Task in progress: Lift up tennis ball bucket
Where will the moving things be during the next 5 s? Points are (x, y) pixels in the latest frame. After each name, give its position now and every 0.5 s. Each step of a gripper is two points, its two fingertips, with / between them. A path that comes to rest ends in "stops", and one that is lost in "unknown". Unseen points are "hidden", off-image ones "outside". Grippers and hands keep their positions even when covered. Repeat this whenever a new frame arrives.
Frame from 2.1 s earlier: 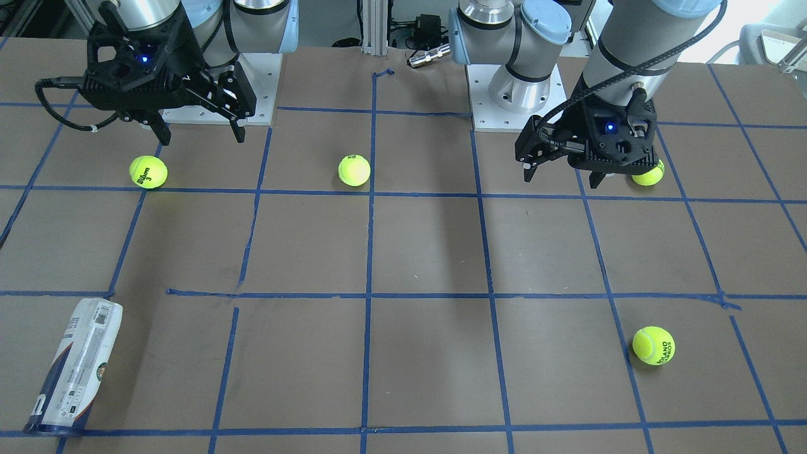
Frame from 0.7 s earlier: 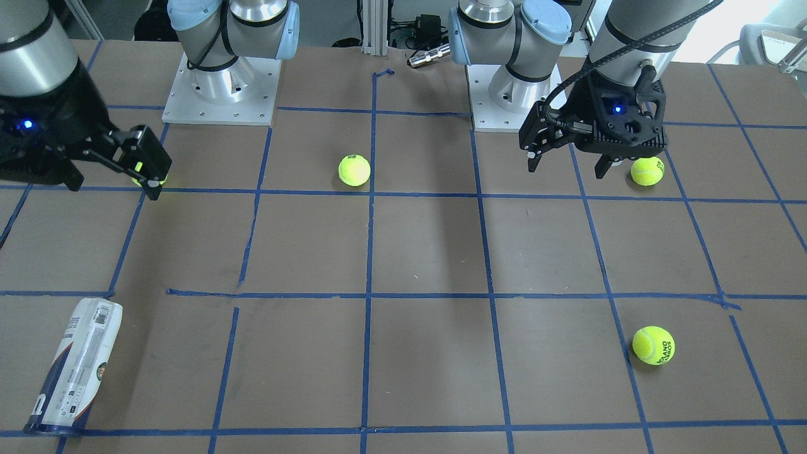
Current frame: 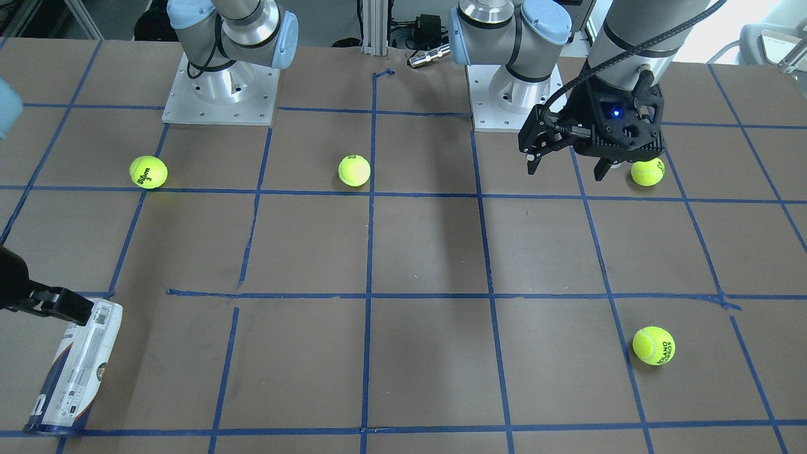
white and blue tennis ball can: (76, 366) (76, 366) (76, 366) (76, 366) (76, 366) (76, 366) (76, 366) (84, 364) (93, 362) (144, 348) (235, 323)
robot's left gripper: (593, 176)/(532, 171) (595, 176)/(534, 171) (596, 176)/(535, 171) (596, 176)/(536, 171) (597, 177)/(536, 171) (597, 177)/(536, 172) (597, 177)/(536, 172) (597, 177)/(537, 172) (598, 177)/(537, 172) (599, 177)/(539, 172) (620, 177)/(559, 174)
robot's right gripper: (85, 318)/(23, 305) (81, 363)/(24, 352) (83, 375)/(29, 365) (95, 377)/(44, 369) (102, 379)/(52, 372) (108, 379)/(59, 373) (111, 378)/(62, 371) (109, 377)/(66, 373) (109, 374)/(70, 373) (175, 352)/(130, 361) (272, 305)/(233, 328)

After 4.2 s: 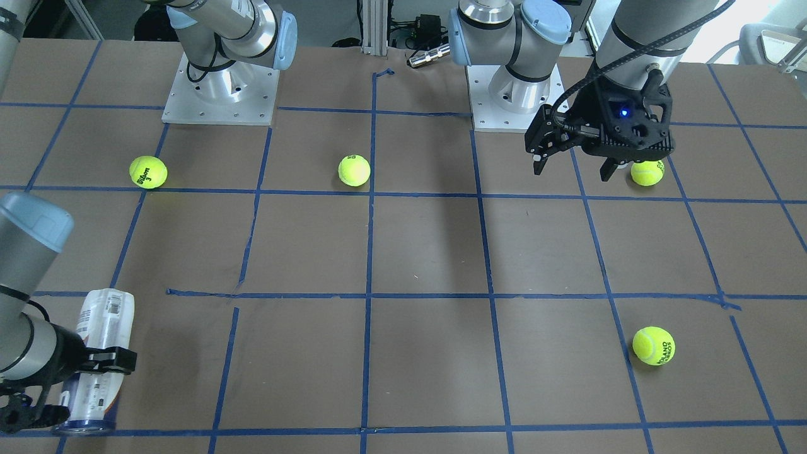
white and blue tennis ball can: (97, 361) (189, 336) (280, 311) (372, 287) (386, 285) (400, 284) (413, 283) (417, 286) (420, 291) (421, 300) (422, 313)
robot's left gripper: (599, 177)/(538, 172) (603, 177)/(542, 173) (637, 176)/(577, 176) (645, 176)/(585, 177) (645, 175)/(585, 176) (645, 175)/(585, 176) (644, 176)/(585, 177) (644, 176)/(584, 177) (643, 176)/(584, 177) (643, 178)/(583, 178) (637, 183)/(579, 183)
robot's right gripper: (129, 369)/(86, 371) (228, 327)/(186, 343) (311, 290)/(280, 319) (384, 273)/(372, 309) (408, 271)/(411, 308) (421, 264)/(424, 299) (420, 267)/(422, 302) (422, 265)/(422, 302) (423, 262)/(422, 303) (420, 250)/(418, 294) (362, 236)/(343, 283)

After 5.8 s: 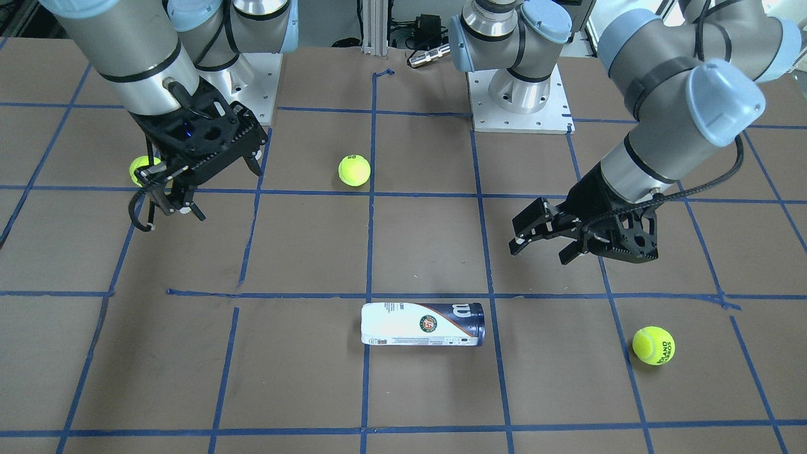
white and blue tennis ball can: (422, 324) (422, 324) (422, 324) (422, 324) (422, 324) (422, 324) (422, 324) (443, 329) (472, 335) (481, 343) (481, 345)
robot's left gripper: (558, 259)/(513, 251) (524, 309)/(485, 298) (503, 330)/(469, 322) (486, 331)/(456, 325) (478, 327)/(451, 323) (470, 323)/(444, 323) (458, 324)/(450, 324) (463, 332)/(462, 333) (477, 335)/(477, 335) (469, 332)/(469, 332) (459, 349)/(459, 349)
robot's right gripper: (256, 175)/(205, 216) (216, 163)/(145, 179) (218, 143)/(149, 143) (220, 143)/(152, 144) (227, 147)/(160, 151) (227, 148)/(160, 151) (228, 158)/(160, 162) stops

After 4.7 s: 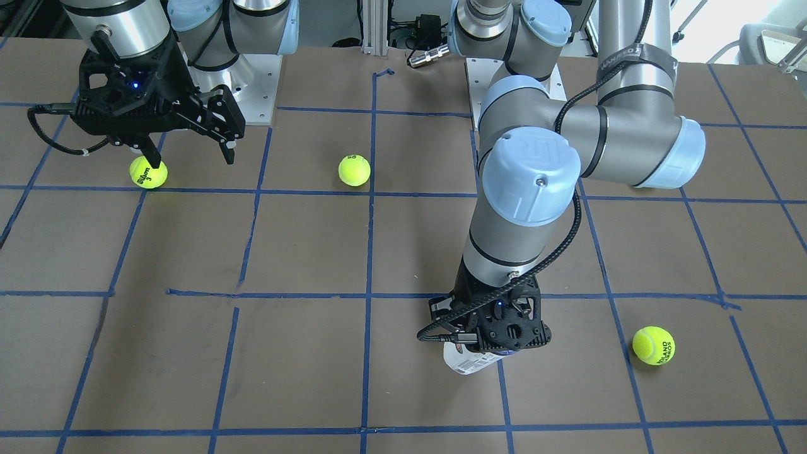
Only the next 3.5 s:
robot's left gripper: (468, 338)/(468, 338) (456, 349)/(456, 349) (455, 344)/(442, 346) (479, 321)/(421, 326) (487, 298)/(425, 303) (558, 261)/(493, 264) (601, 227)/(537, 228) (609, 203)/(548, 203)

